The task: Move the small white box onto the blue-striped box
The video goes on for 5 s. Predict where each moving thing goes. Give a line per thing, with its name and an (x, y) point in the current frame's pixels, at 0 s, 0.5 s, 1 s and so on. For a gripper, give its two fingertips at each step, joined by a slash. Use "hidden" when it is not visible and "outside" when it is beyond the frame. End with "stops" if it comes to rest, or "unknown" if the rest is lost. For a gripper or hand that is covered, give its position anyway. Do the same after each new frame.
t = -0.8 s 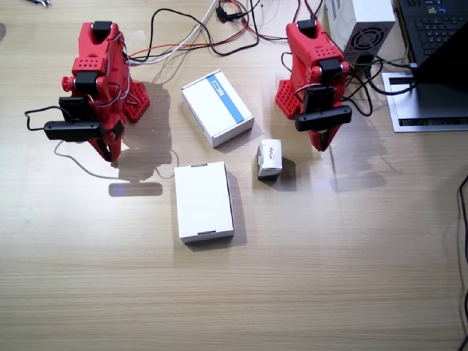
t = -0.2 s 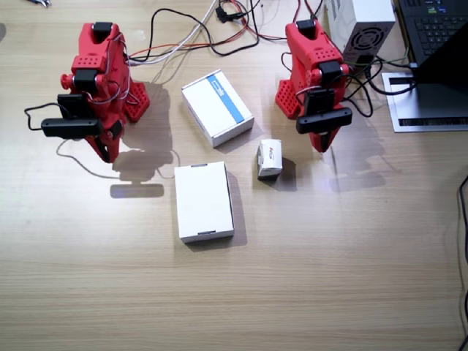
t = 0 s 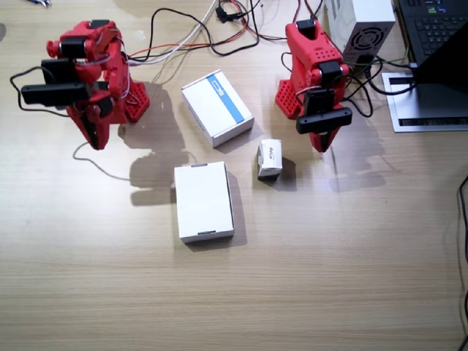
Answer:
small white box: (269, 159) (269, 159) (269, 159) (268, 160) (267, 160) (257, 164) (214, 176) (197, 171) (203, 172) stops
robot's left gripper: (323, 154)/(323, 154) (330, 154)/(330, 154) (342, 147)/(342, 147) (342, 147)/(342, 147) (342, 147)/(342, 147) (341, 147)/(341, 148) (341, 147)/(341, 148) (341, 147)/(341, 147) (332, 149)/(332, 149) (231, 125)/(227, 125) (217, 161)/(183, 166)
robot's right gripper: (98, 152)/(99, 152) (177, 138)/(187, 135) (257, 137)/(281, 125) (252, 163)/(282, 154) (260, 165)/(281, 161) (264, 157)/(277, 154) (193, 174)/(208, 175) (190, 172)/(207, 173) (151, 187)/(167, 191) (79, 156)/(79, 156) (86, 159)/(86, 159)

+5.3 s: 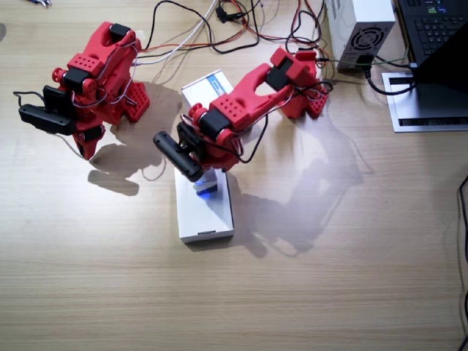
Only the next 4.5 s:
small white box: (203, 172) (204, 168) (203, 110) (214, 111) (226, 111) (237, 111) stops
robot's left gripper: (224, 172)/(191, 179) (214, 175)/(197, 177) (213, 117)/(195, 115) (215, 108)/(192, 105) (225, 96)/(202, 91) (268, 142)/(268, 142) (308, 177)/(308, 177) (326, 168)/(326, 168) (313, 157)/(313, 157) (313, 156)/(313, 156)
robot's right gripper: (86, 159)/(86, 159) (86, 159)/(86, 159) (87, 159)/(87, 159) (88, 160)/(88, 160) (89, 160)/(89, 160) (90, 160)/(90, 160) (93, 160)/(93, 160) (96, 161)/(101, 165) stops

